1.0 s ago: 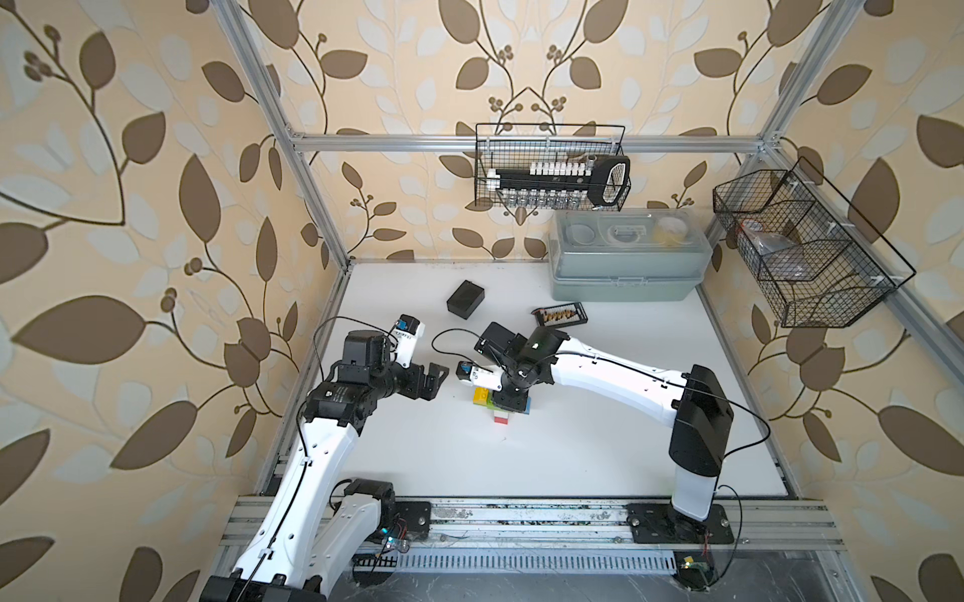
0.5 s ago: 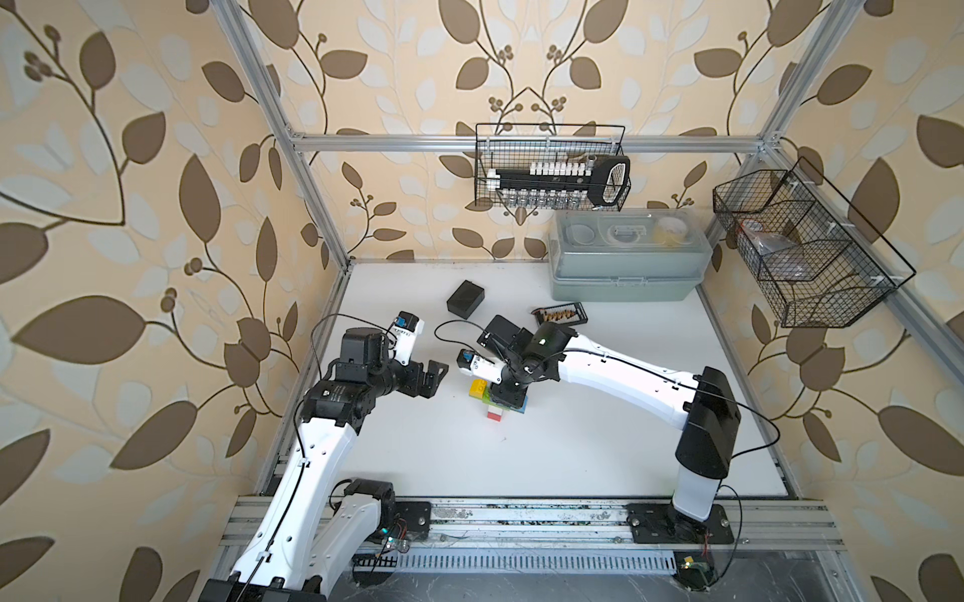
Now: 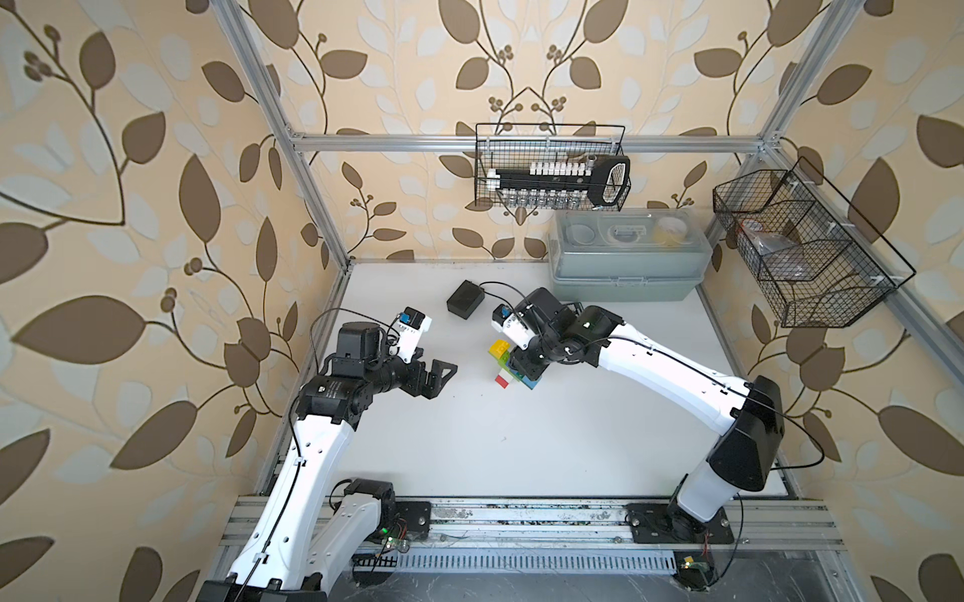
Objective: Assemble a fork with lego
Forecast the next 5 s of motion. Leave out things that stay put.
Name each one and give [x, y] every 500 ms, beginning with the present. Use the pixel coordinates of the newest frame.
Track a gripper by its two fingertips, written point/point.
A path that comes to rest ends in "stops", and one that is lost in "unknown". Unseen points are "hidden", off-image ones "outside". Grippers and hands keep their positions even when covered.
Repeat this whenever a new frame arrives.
multicolored lego fork: [514, 366] [530, 370] [533, 375] [534, 378] [533, 378] [532, 379] [523, 382] [521, 385] [520, 387] [523, 386] [530, 381]
robot's left gripper: [423, 352]/[455, 368] [449, 359]/[473, 377] [455, 362]/[480, 379] [455, 364]/[481, 380] [455, 366]/[481, 382] [455, 367]/[481, 383] [452, 369]/[478, 385] [447, 372]/[474, 392] stops
robot's right gripper: [512, 365]/[520, 356] [530, 365]/[540, 361] [534, 369]/[543, 367] [535, 371]/[544, 369] [534, 371]/[543, 369] [532, 372]/[542, 370] [520, 376]/[530, 372] [517, 390]/[533, 380] [513, 390]/[528, 382] [515, 392]/[528, 386] [520, 387]/[533, 384]

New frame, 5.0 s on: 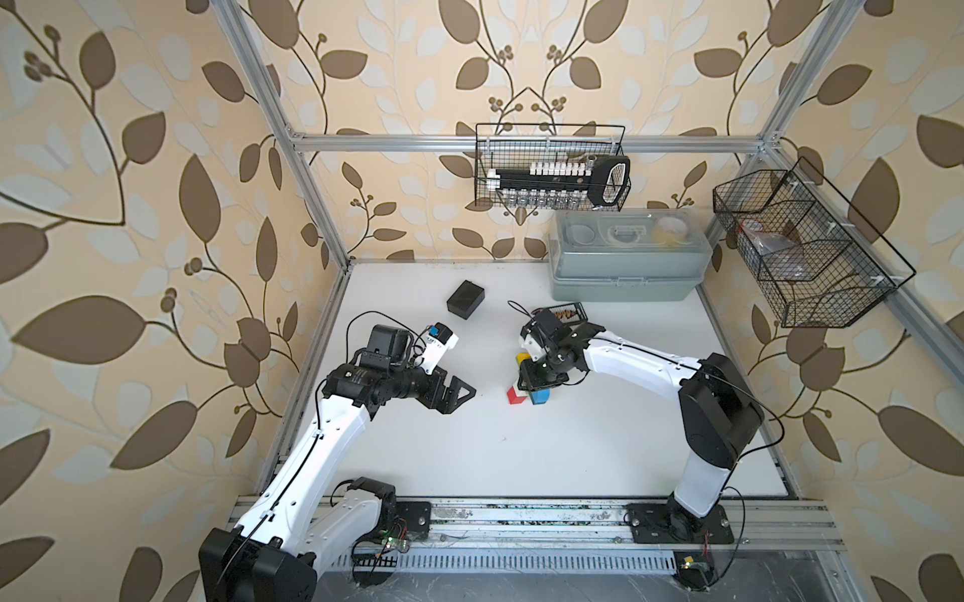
robot's left gripper: [446, 375]/[474, 393] [448, 371]/[476, 386] [449, 370]/[478, 383] [453, 368]/[481, 381] [449, 362]/[480, 374] [403, 343]/[441, 348] [371, 364]/[409, 357] [366, 357]/[402, 350] stops
robot's right gripper: [520, 387]/[533, 384] [526, 386]/[540, 387] [528, 383]/[544, 388] [528, 380]/[543, 387] [530, 382]/[547, 388] [553, 340]/[581, 330] [594, 350]/[628, 341] [604, 349]/[639, 345] [613, 344]/[650, 339] stops

